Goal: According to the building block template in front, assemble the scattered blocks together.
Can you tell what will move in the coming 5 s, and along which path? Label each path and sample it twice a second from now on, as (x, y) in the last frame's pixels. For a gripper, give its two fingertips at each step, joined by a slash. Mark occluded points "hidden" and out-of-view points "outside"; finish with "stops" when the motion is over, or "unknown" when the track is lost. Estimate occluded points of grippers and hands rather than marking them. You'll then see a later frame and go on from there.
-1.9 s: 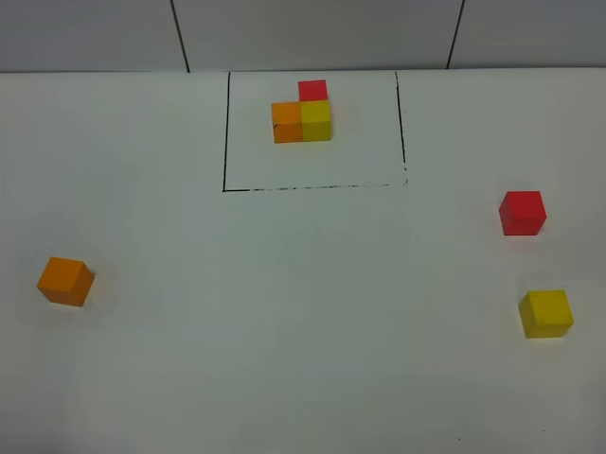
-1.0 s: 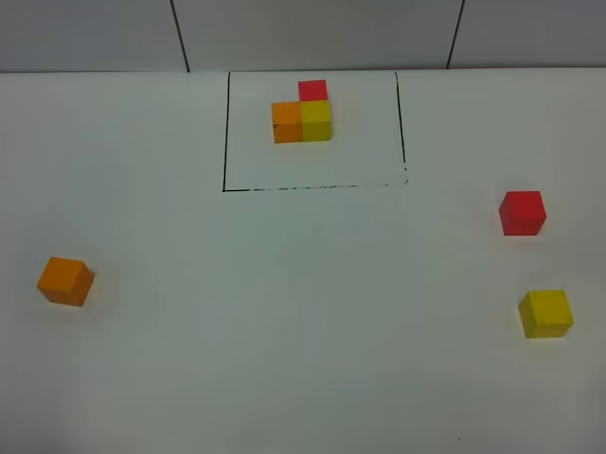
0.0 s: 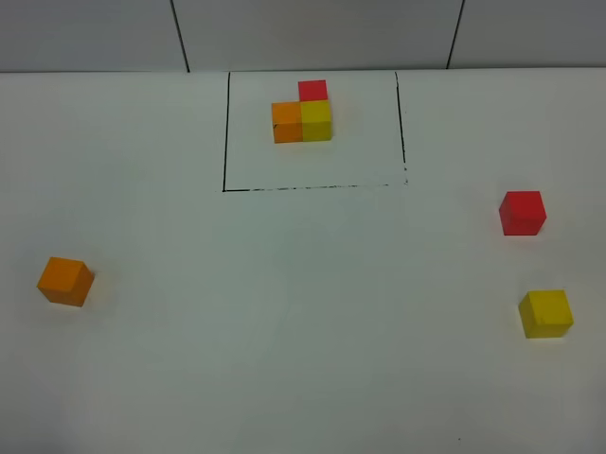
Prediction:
red cube: (523, 213) (523, 213) (523, 213) (523, 213) (523, 213) (523, 213) (501, 210) (446, 202) (373, 200) (336, 205) (324, 202)
right gripper: outside outside outside (492, 193)/(578, 180) (493, 203)/(576, 193) (490, 216)/(571, 207) (468, 223)/(536, 213) (426, 218)/(469, 203) (375, 230)/(373, 198) (342, 232)/(335, 200) (329, 227)/(324, 196)

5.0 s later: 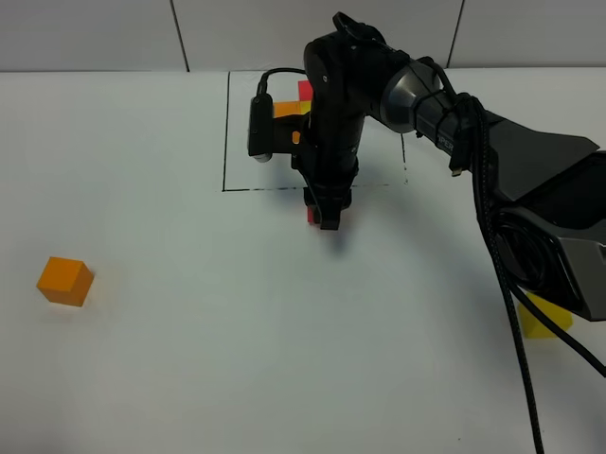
right gripper: (329, 227)/(324, 196) (329, 231)/(325, 200) (331, 232)/(325, 201) (328, 234)/(325, 199) (318, 227)/(325, 177) (354, 219)/(386, 182) (478, 274)/(552, 248) (528, 310)/(604, 298) (523, 309)/(604, 305) (516, 325)/(594, 321) (514, 335)/(584, 331)

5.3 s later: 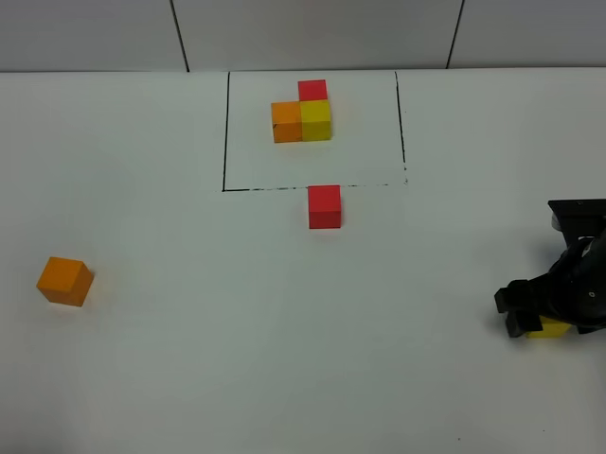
yellow cube: (546, 314) (500, 301) (453, 289) (413, 278) (380, 270) (346, 262) (324, 257) (321, 256) (322, 253) (323, 243) (325, 241)
right gripper: (516, 335)/(580, 331) (474, 323)/(528, 319) (432, 311)/(476, 307) (395, 301)/(432, 297) (362, 292)/(399, 287) (329, 283)/(366, 278) (306, 278)/(343, 273) (302, 277)/(340, 274) (303, 274)/(340, 272) (305, 263)/(341, 262) (307, 261)/(343, 259)

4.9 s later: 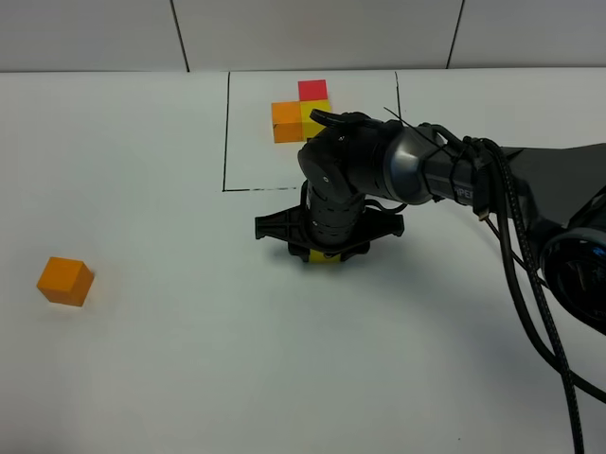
right gripper: (307, 261)/(343, 260) (308, 259)/(343, 258) (308, 257)/(344, 255) (310, 253)/(346, 252) (310, 252)/(346, 252) (309, 252)/(346, 252) (290, 250)/(347, 251) (304, 247)/(388, 240) (400, 232)/(486, 218) (502, 224)/(589, 214) outside

